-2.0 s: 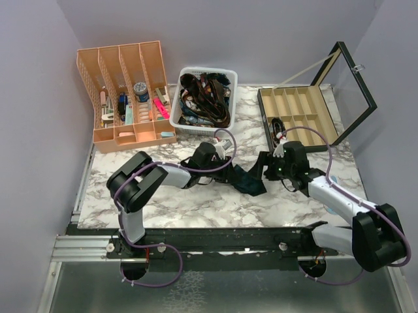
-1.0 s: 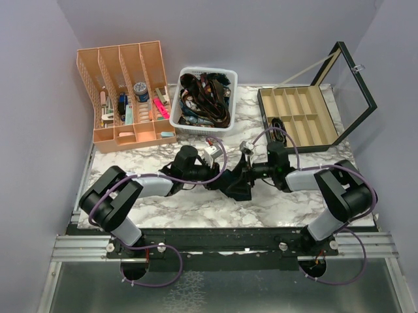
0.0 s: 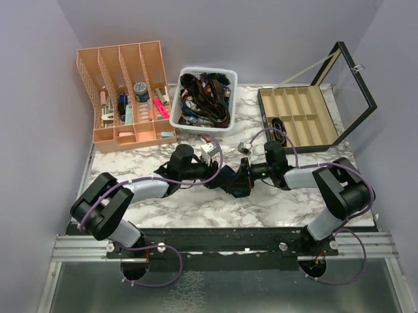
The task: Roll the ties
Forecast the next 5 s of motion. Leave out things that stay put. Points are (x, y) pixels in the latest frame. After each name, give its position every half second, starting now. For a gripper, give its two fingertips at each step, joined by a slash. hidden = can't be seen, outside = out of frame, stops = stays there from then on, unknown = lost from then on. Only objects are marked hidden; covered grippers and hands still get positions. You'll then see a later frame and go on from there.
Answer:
dark teal tie: (234, 181) (242, 164) (267, 143) (299, 134) (295, 130) (295, 131) stops
robot's left gripper: (225, 177)/(229, 182) (209, 155)/(224, 164) (192, 152)/(210, 157) (190, 156)/(208, 160) stops
robot's right gripper: (227, 187)/(227, 186) (233, 178)/(234, 177) (262, 137)/(265, 136) (299, 137)/(302, 136) (292, 131)/(294, 131) (289, 135)/(292, 135) (289, 134)/(291, 134) (288, 135)/(290, 135) (293, 116)/(295, 116) (288, 130)/(290, 131) (290, 137)/(292, 138)

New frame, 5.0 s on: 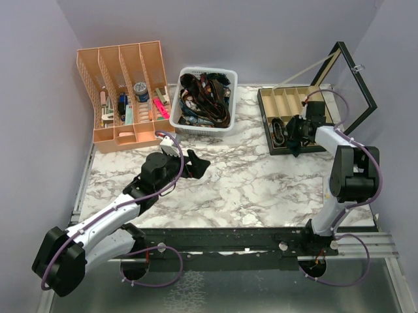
robot's right gripper: (290, 137)/(292, 138) (291, 137)/(293, 137) (290, 136)/(293, 136) (286, 136)/(295, 136) (286, 135)/(299, 134) (287, 131)/(301, 131) (289, 130)/(301, 130) (290, 137)/(297, 137) (287, 135)/(300, 135) (288, 124)/(302, 124) (286, 128)/(297, 128)

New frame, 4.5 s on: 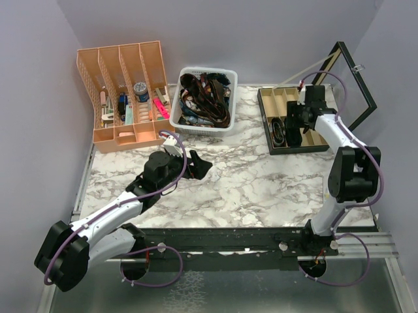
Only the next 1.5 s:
robot's left gripper: (194, 159)/(211, 163) (194, 159)/(211, 163) (191, 156)/(209, 160) (164, 142)/(187, 138)
robot's right gripper: (288, 124)/(302, 124) (286, 128)/(298, 128) (294, 110)/(313, 110) (286, 128)/(306, 131)

